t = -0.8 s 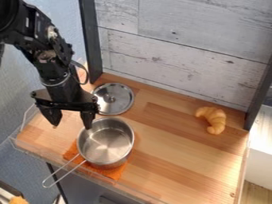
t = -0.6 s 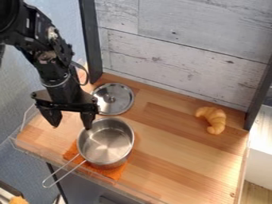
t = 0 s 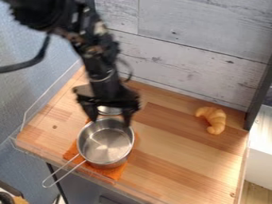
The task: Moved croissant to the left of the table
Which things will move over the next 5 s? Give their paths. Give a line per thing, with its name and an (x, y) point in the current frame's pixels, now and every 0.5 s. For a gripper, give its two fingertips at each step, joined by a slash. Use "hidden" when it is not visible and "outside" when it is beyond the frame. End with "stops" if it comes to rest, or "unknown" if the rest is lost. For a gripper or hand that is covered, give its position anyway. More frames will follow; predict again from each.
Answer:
toy croissant: (213, 119) (213, 119) (213, 119) (213, 119) (210, 116) (207, 112) (203, 109) (145, 92) (82, 89) (67, 99) (61, 108)
black robot gripper: (94, 121)/(127, 126) (144, 108)/(177, 110) (178, 111)/(212, 111) (201, 119)/(232, 119) (201, 117)/(231, 118) (198, 113)/(225, 115) (194, 109)/(220, 112) (136, 93)/(162, 96) (75, 90)/(99, 93) (59, 100)/(82, 102) (54, 108)/(76, 111)

